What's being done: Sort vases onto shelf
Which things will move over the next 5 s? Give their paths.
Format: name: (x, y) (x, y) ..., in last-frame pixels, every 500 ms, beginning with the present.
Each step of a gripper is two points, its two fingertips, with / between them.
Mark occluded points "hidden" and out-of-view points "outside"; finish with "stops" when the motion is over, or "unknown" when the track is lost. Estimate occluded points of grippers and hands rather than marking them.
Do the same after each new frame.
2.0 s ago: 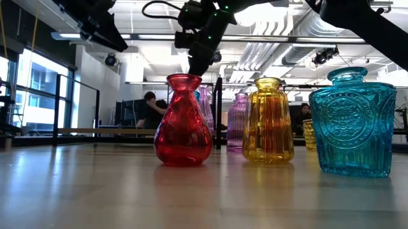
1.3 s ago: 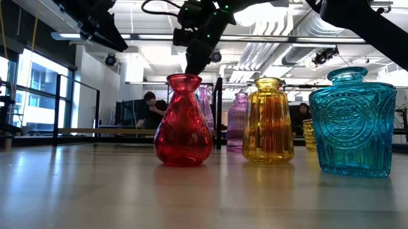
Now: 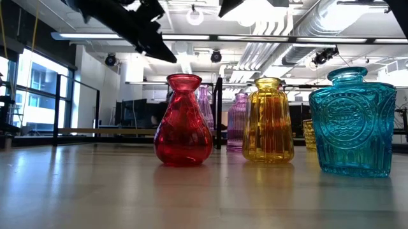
teal embossed glass vase: (183, 109) (183, 109) (183, 109) (183, 109) (183, 109) (182, 108) (176, 107) (171, 106) stops
robot's left gripper: (177, 62)/(178, 61) (183, 48)/(183, 47) (201, 66)/(201, 66) (203, 73)/(203, 73) (205, 79)/(205, 79) (198, 86)/(198, 86) (193, 88)/(193, 88) (188, 92)/(188, 92) (207, 77)/(207, 77) (201, 83)/(201, 83) (195, 88)/(195, 88)
robot's right gripper: (219, 17)/(219, 17) (226, 20)/(226, 20) (229, 21)/(229, 21) (228, 21)/(228, 21) (228, 20)/(228, 20) (227, 20)/(227, 20) (227, 20)/(227, 20) (227, 20)/(227, 20) (225, 19)/(225, 19) stops

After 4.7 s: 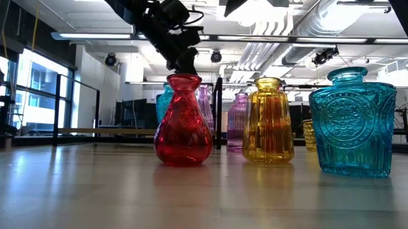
teal embossed glass vase: (170, 106) (168, 106) (162, 107) (158, 107) (156, 108) (154, 109) (153, 109) (150, 109) (147, 108) stops
robot's left gripper: (200, 84)/(200, 84) (191, 91)/(191, 91) (186, 94)/(186, 94) (178, 99)/(178, 99) (175, 99)/(175, 99) (176, 99)/(176, 99) (173, 97)/(173, 97) (167, 99)/(167, 99) (160, 100)/(160, 100) (172, 97)/(172, 97) (177, 96)/(177, 96)

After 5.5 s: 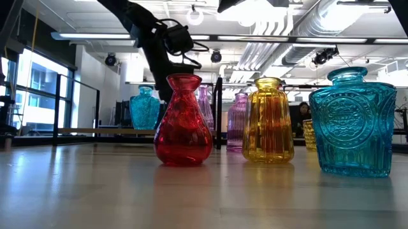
teal embossed glass vase: (145, 108) (141, 108) (135, 108) (132, 108) (130, 108) (129, 107) (129, 107) (128, 107) (119, 107) (112, 107) (108, 107)
robot's left gripper: (176, 111)/(176, 111) (164, 114)/(164, 114) (156, 115)/(156, 115) (149, 116)/(149, 116) (150, 107)/(150, 107) (164, 104)/(164, 104) (171, 93)/(171, 93) (159, 119)/(159, 119) (147, 123)/(147, 123) (136, 119)/(136, 119) (145, 106)/(145, 106)

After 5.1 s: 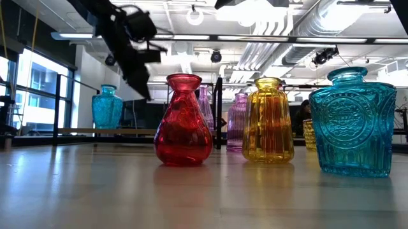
red glass vase: (184, 122) (184, 122) (184, 122) (184, 122) (184, 122) (184, 122) (184, 122) (184, 122) (184, 122) (189, 123) (178, 92)
robot's left gripper: (151, 100)/(151, 100) (140, 34)/(140, 34) (99, 23)/(98, 20) (86, 53)/(84, 50) (96, 45)/(94, 41) (117, 27)/(115, 21) (126, 34)/(124, 29) (130, 47)/(127, 42) stops
robot's right gripper: (216, 9)/(216, 9) (206, 26)/(206, 26) (211, 45)/(209, 51) (191, 51)/(190, 57) (192, 63)/(193, 70) (194, 62)/(195, 69) (202, 30)/(202, 50) (197, 60)/(200, 76) (190, 77)/(194, 91) (190, 93)/(193, 100) (192, 91)/(192, 92)

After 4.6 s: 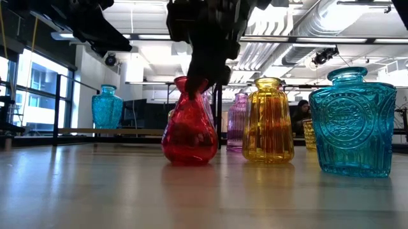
red glass vase: (190, 123) (175, 84) (168, 59) (173, 54) (168, 69) (179, 85) (180, 94) (179, 101) (174, 103) (158, 83) (163, 90)
robot's left gripper: (130, 48)/(128, 44) (130, 48)/(128, 44) (122, 50)/(120, 47) (114, 40)/(112, 37) (115, 41)/(113, 37) (118, 36)/(116, 33) (118, 36)/(117, 33) (118, 36)/(117, 33) (118, 36)/(117, 33) (119, 35)/(117, 32) (120, 33)/(118, 30)
robot's right gripper: (191, 95)/(192, 98) (193, 87)/(193, 88) outside (178, 30)/(178, 30) (174, 55)/(174, 55) (186, 71)/(186, 71) (180, 92)/(180, 92) (181, 92)/(181, 92) (179, 91)/(180, 91) (165, 67)/(165, 67) (170, 78)/(170, 78)

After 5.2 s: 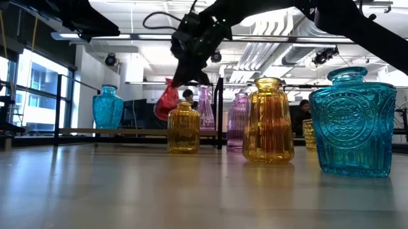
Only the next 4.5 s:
red glass vase: (168, 101) (173, 109) (171, 110) (171, 110) (171, 110) stops
robot's left gripper: (120, 33)/(118, 30) (120, 33)/(118, 30) (119, 34)/(118, 30) (119, 34)/(118, 31) (119, 35)/(117, 32) (148, 53)/(147, 52) (160, 89)/(160, 88) (167, 100)/(167, 100) (171, 108)/(171, 108) (173, 106)/(173, 106)
robot's right gripper: (174, 85)/(174, 85) (178, 95)/(178, 95) (175, 95)/(175, 95) (168, 90)/(171, 93) (162, 66)/(164, 68) (183, 18)/(183, 18) (194, 16)/(194, 16) (194, 17)/(194, 17) (196, 19)/(196, 19) (196, 20)/(196, 20)

